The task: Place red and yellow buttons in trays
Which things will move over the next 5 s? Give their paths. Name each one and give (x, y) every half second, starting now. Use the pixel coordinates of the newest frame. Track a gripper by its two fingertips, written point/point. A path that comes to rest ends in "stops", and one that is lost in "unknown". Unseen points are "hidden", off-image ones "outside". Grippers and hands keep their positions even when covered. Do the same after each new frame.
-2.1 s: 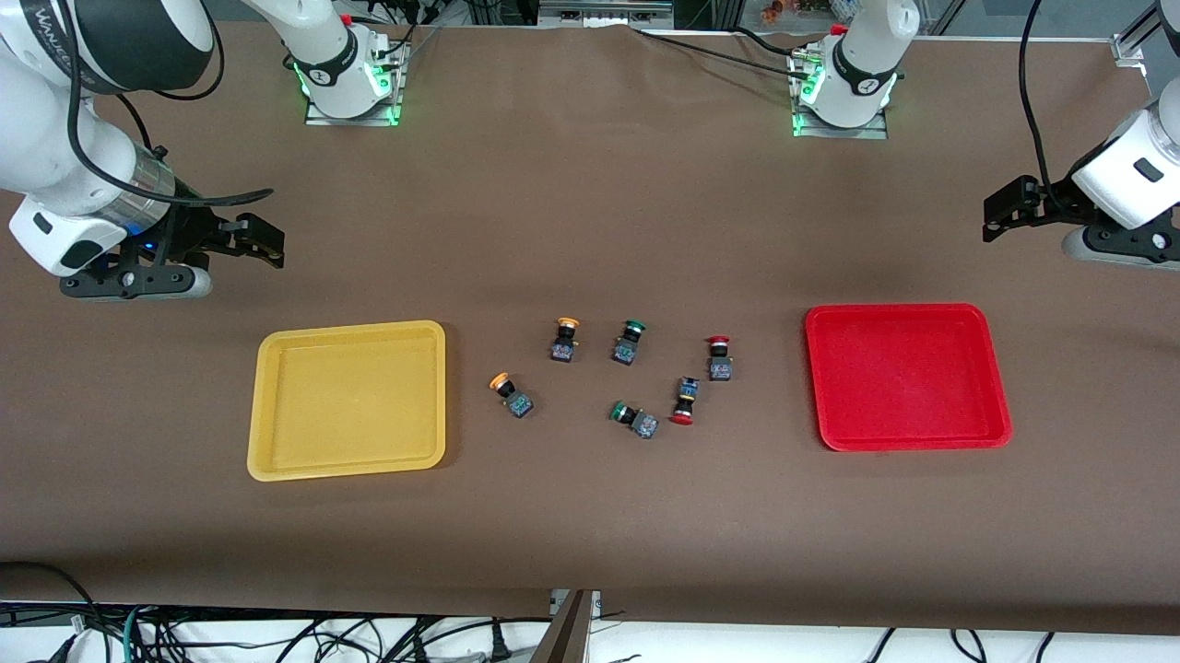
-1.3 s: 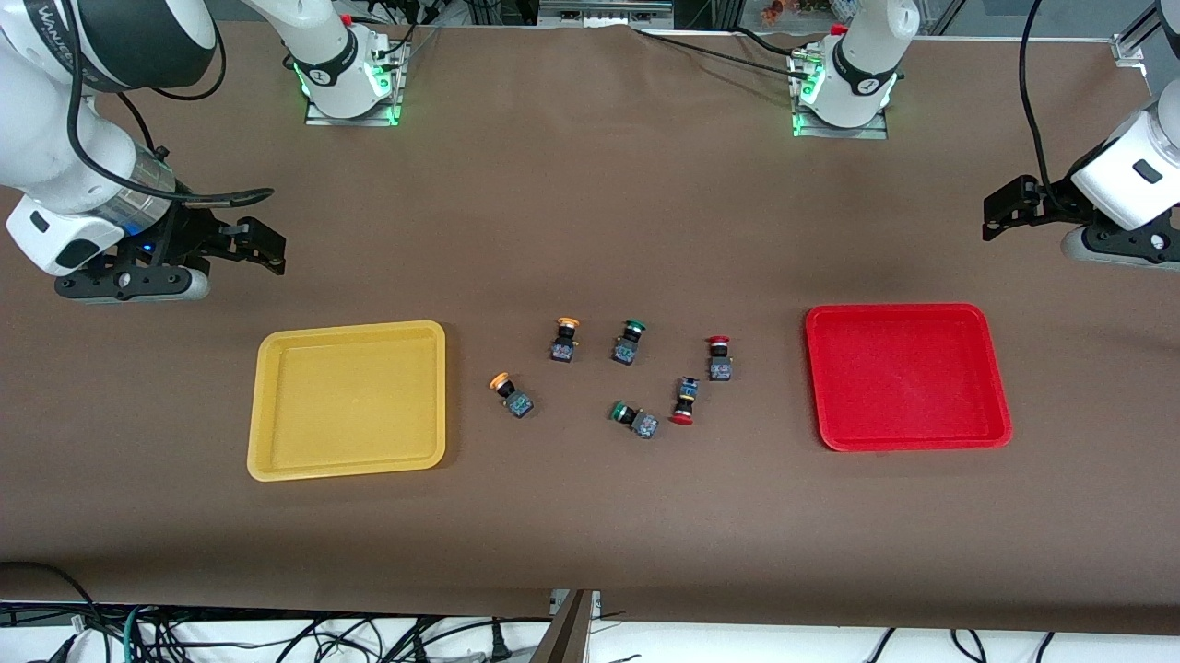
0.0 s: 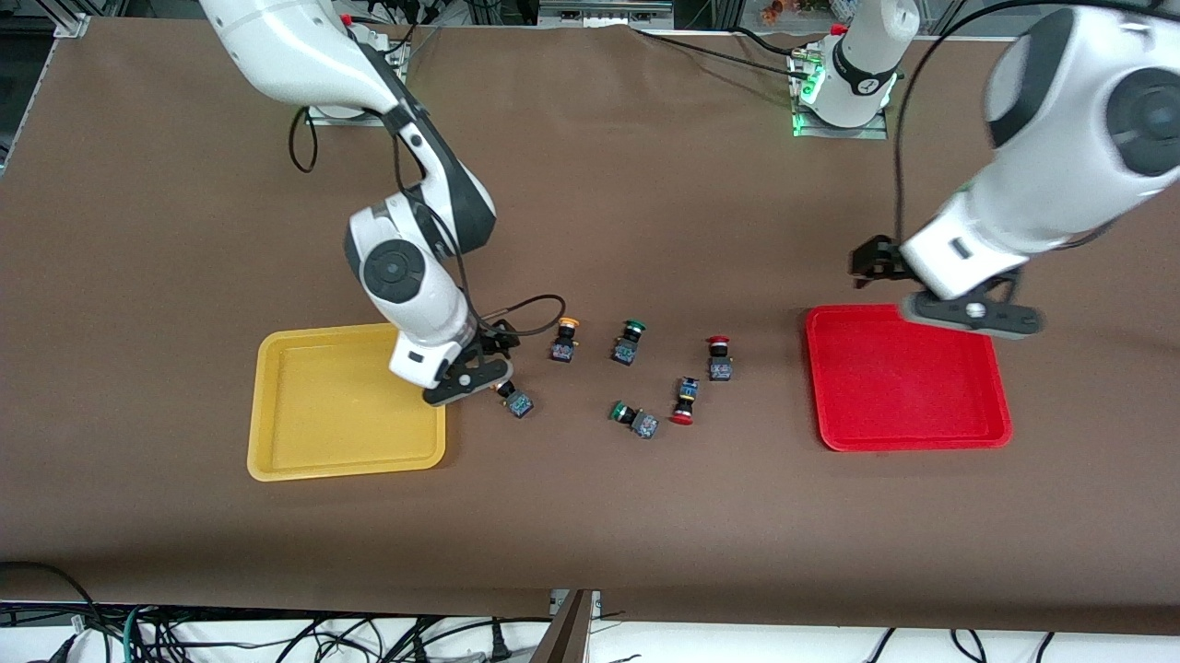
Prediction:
yellow push button: (513, 396) (513, 396) (513, 396) (447, 393) hidden hidden hidden (358, 411) (358, 411) (358, 411) hidden
yellow push button: (564, 341) (564, 341) (564, 341) (564, 341) (564, 341) (564, 341) (564, 341) (564, 341) (562, 342) (503, 359) (412, 386)
robot's left gripper: (861, 282)/(929, 293) (749, 308)/(804, 324) (706, 342)/(753, 365) (702, 353)/(743, 379) (689, 353)/(734, 371) (689, 349)/(733, 367) (691, 350)/(733, 367) (692, 351)/(733, 367) (696, 352)/(737, 370) (705, 356)/(731, 368) (719, 358)/(740, 368)
robot's right gripper: (455, 374)/(504, 355) (489, 396)/(534, 376) (496, 403)/(519, 394) (435, 402)/(458, 392) (346, 414)/(370, 404) (385, 398)/(428, 390) (511, 335)/(553, 346) (541, 338)/(578, 352) (556, 344)/(575, 351) (500, 358)/(522, 360) (390, 393)/(413, 388)

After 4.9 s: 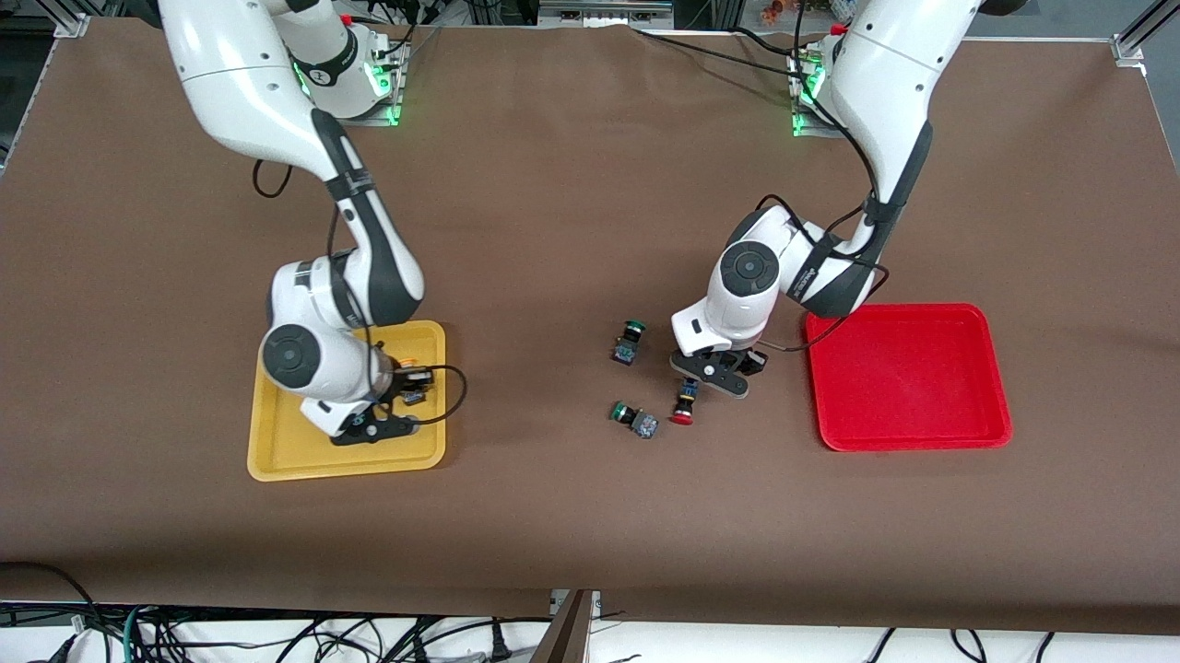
red push button: (684, 402) (684, 402) (684, 402) (684, 402) (684, 402) hidden hidden hidden hidden (916, 376) (929, 388)
robot's left gripper: (711, 359)/(731, 369) (783, 357)/(804, 372) (863, 362)/(878, 381) (839, 355)/(866, 393) (735, 362)/(776, 398) (684, 398)/(727, 426) (666, 382)/(707, 408) (676, 391)/(694, 403) (735, 373)/(751, 383) (882, 365)/(894, 379) (944, 381)/(954, 398)
robot's right gripper: (400, 390)/(423, 386) (383, 393)/(423, 385) (362, 362)/(416, 356) (273, 281)/(339, 272) (238, 266)/(304, 255) (232, 267)/(297, 257) (219, 273)/(285, 262) (209, 279)/(278, 268) (197, 286)/(268, 275) stops

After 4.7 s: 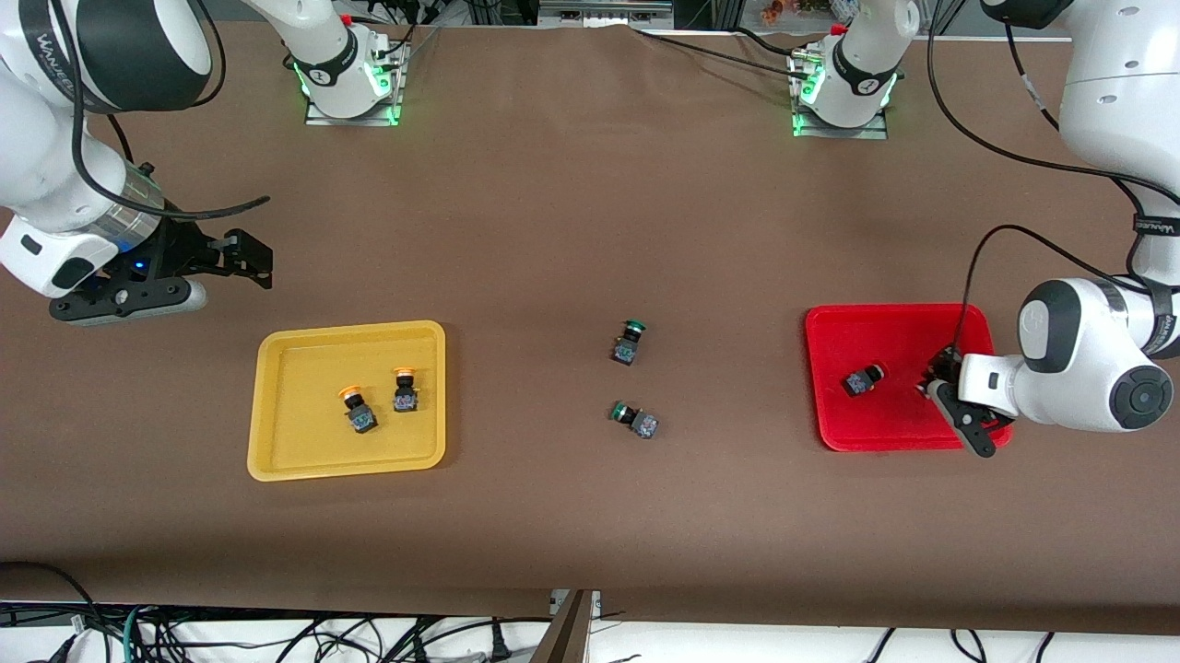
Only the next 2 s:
robot's left gripper: (925, 372)/(936, 387) (933, 377)/(950, 406) (917, 355)/(957, 398) (894, 339)/(959, 352) (965, 303)/(1045, 304)

